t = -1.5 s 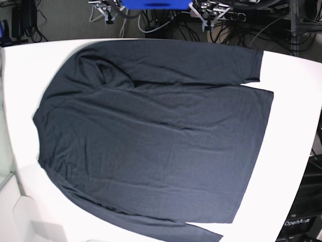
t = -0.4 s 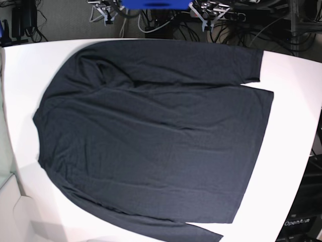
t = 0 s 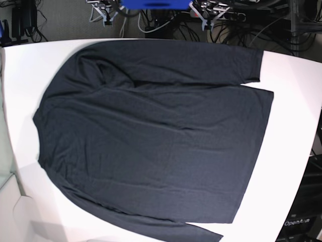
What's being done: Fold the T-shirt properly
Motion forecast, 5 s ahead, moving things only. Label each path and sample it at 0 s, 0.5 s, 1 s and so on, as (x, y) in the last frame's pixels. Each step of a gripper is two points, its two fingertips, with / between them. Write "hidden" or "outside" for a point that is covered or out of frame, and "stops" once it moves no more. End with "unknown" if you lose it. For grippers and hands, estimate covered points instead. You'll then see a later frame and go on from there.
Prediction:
robot's left gripper: (203, 9)/(203, 9) (203, 11)/(203, 11) (207, 14)/(207, 14) (215, 14)/(215, 14) (230, 12)/(230, 12) (244, 15)/(244, 15) (246, 16)/(246, 16) (250, 53)/(250, 53) (254, 70)/(254, 70) (240, 57)/(240, 57) (233, 56)/(233, 56)
robot's right gripper: (117, 5)/(116, 5) (116, 6)/(116, 6) (114, 1)/(113, 1) (107, 0)/(107, 0) (101, 2)/(101, 2) (99, 0)/(98, 0) outside outside outside (91, 1)/(90, 1) (92, 1)/(91, 1)

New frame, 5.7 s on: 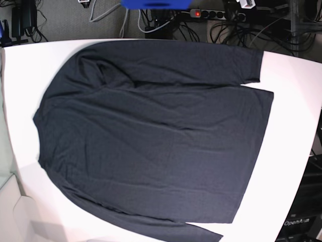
robot's left gripper: (229, 20)/(229, 20) (230, 1)/(230, 1) outside outside (245, 4)/(245, 4) (258, 27)/(256, 26) (258, 46)/(244, 40) (266, 52)/(253, 48) (270, 59)/(251, 55) (270, 61)/(252, 59) (263, 63)/(244, 61)
robot's right gripper: (87, 7)/(86, 7) (85, 6)/(85, 6) (86, 6)/(85, 6) (85, 6)/(85, 6) (86, 6)/(85, 6) (86, 6)/(85, 6) (83, 7)/(82, 7) (83, 7)/(82, 7) (83, 9)/(82, 9) stops

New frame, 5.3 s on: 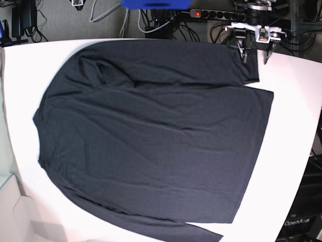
robot's left gripper: (260, 60)/(242, 59) (260, 59)/(242, 56) (258, 53)/(243, 55) (251, 51)/(247, 52) (242, 48)/(241, 48) (245, 60)/(244, 60) (261, 76)/(261, 76) (269, 83)/(268, 83) (268, 87)/(268, 87) (267, 81)/(267, 81) (267, 82)/(267, 82)
robot's right gripper: (81, 10)/(80, 10) (81, 13)/(80, 13) (77, 13)/(76, 13) (78, 13)/(77, 13) (79, 12)/(78, 12) (79, 12)/(78, 12) (68, 13)/(67, 13) (46, 19)/(45, 19) (27, 19)/(27, 18) (7, 36)/(6, 36) outside

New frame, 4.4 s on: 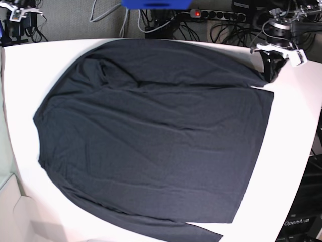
dark grey long-sleeved T-shirt: (152, 137) (152, 137) (152, 137) (152, 137) (152, 137) (152, 137) (152, 137) (152, 137) (152, 144) (152, 149) (153, 152)
robot's left gripper: (267, 81)/(267, 81) (267, 82)/(266, 82) (267, 82)/(267, 82) (267, 81)/(267, 81) (267, 82)/(267, 82) (268, 82)/(267, 82) (268, 82)/(267, 83) (267, 83)/(267, 83) (269, 96)/(268, 96) (271, 107)/(271, 107) (281, 120)/(280, 120)
robot's right gripper: (11, 36)/(10, 36) outside (19, 59)/(18, 59) (59, 69)/(56, 69) (72, 76)/(64, 75) (76, 71)/(69, 71) (77, 70)/(70, 69) (80, 70)/(80, 70) (71, 86)/(70, 86) (70, 110)/(69, 110) (69, 119)/(68, 119)

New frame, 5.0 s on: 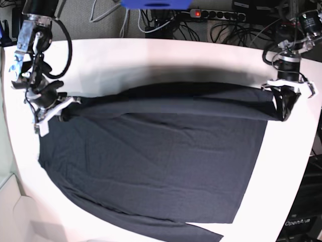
robot's left gripper: (281, 120)/(280, 120) (276, 121)/(276, 121) (272, 120)/(272, 120) (269, 116)/(266, 116) (265, 108)/(253, 110) (270, 91)/(258, 93) (274, 93)/(262, 95) (269, 101)/(257, 104) (262, 101)/(261, 102) (257, 101)/(256, 102) (257, 101)/(256, 102)
robot's right gripper: (69, 119)/(68, 119) (74, 120)/(73, 120) (74, 125)/(73, 125) (78, 125)/(71, 125) (80, 120)/(69, 121) (80, 113)/(70, 114) (81, 113)/(70, 114) (80, 111)/(70, 111) (80, 111)/(70, 111) (61, 114)/(50, 112) (72, 100)/(62, 98)

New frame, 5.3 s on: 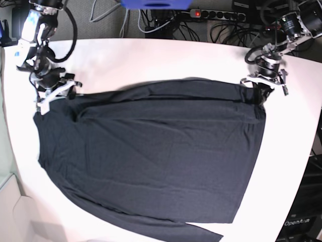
robot's left gripper: (257, 101)/(256, 102) (258, 101)/(257, 101) (258, 101)/(257, 101) (258, 101)/(257, 101) (258, 101)/(257, 101) (258, 101)/(257, 101) (258, 101)/(257, 101) (258, 101)/(257, 101) (258, 101)/(257, 101) (259, 101)/(258, 101) (263, 110)/(262, 110)
robot's right gripper: (76, 98)/(66, 96) (76, 105)/(66, 103) (77, 103)/(67, 101) (83, 99)/(73, 96) (89, 98)/(79, 95) (88, 105)/(78, 102) (74, 103)/(65, 99) (87, 97)/(78, 93) (96, 102)/(87, 98) (92, 105)/(90, 104) (85, 107)/(84, 106)

